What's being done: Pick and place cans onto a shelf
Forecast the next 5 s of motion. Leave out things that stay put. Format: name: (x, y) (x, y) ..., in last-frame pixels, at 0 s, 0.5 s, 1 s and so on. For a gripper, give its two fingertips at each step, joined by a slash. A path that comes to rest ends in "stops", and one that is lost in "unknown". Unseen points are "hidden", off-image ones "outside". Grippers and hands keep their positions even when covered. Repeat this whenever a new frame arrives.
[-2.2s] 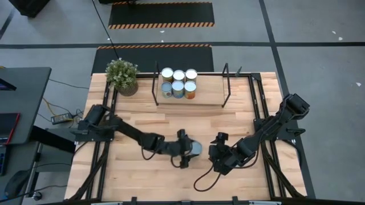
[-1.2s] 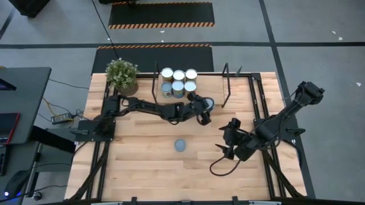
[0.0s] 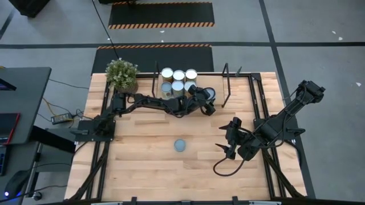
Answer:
tall can with pale label: (209, 96) (212, 100) (212, 122) (210, 131) (208, 134) (208, 134) (208, 134) (208, 132) (208, 128) (204, 104) (204, 98)
robot's left gripper: (207, 90)/(214, 99) (209, 90)/(216, 99) (213, 117)/(216, 129) (209, 128)/(211, 140) (208, 125)/(211, 139) (204, 126)/(204, 141) (194, 137)/(194, 153) (182, 138)/(182, 153) (172, 134)/(172, 150) (171, 123)/(173, 139) (171, 116)/(173, 132)
robot's right gripper: (216, 144)/(219, 128) (216, 144)/(219, 129) (219, 150)/(222, 134) (219, 148)/(221, 133) (218, 148)/(221, 133) (218, 147)/(221, 132) (207, 145)/(209, 130) (204, 138)/(205, 124) (207, 136)/(208, 125) (197, 112)/(200, 101) (199, 96)/(203, 87)

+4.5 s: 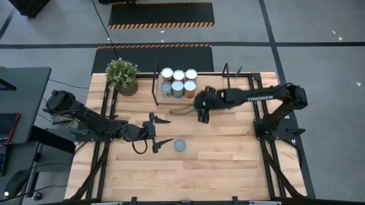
tall can with pale label: (204, 104) (204, 98) (204, 92) stops
robot's left gripper: (171, 123)/(173, 139) (171, 116)/(173, 132) (153, 108)/(155, 124) (140, 104)/(142, 119) (138, 102)/(141, 116) (136, 100)/(140, 115) (132, 101)/(133, 118) stops
robot's right gripper: (197, 112)/(200, 101) (199, 96)/(203, 87) (199, 96)/(202, 86) (198, 97)/(201, 88) (196, 98)/(200, 86) (190, 102)/(194, 88) (176, 139)/(178, 124) (176, 152)/(174, 137) (181, 152)/(178, 139) (190, 143)/(188, 133) (202, 130)/(204, 120)

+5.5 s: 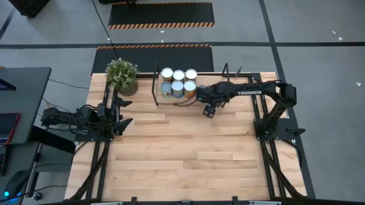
robot's left gripper: (133, 102)/(133, 118) (133, 102)/(133, 118) (133, 102)/(133, 118) (133, 102)/(133, 118) (131, 97)/(133, 112) (128, 87)/(134, 97) (133, 92)/(138, 105) (134, 97)/(138, 111) (137, 104)/(138, 119) (140, 106)/(140, 121) (140, 106)/(140, 121)
robot's right gripper: (210, 108)/(215, 99) (210, 102)/(215, 93) (210, 102)/(216, 91) (208, 97)/(214, 85) (210, 103)/(215, 91) (218, 108)/(220, 94) (224, 112)/(226, 99) (225, 112)/(227, 101) stops

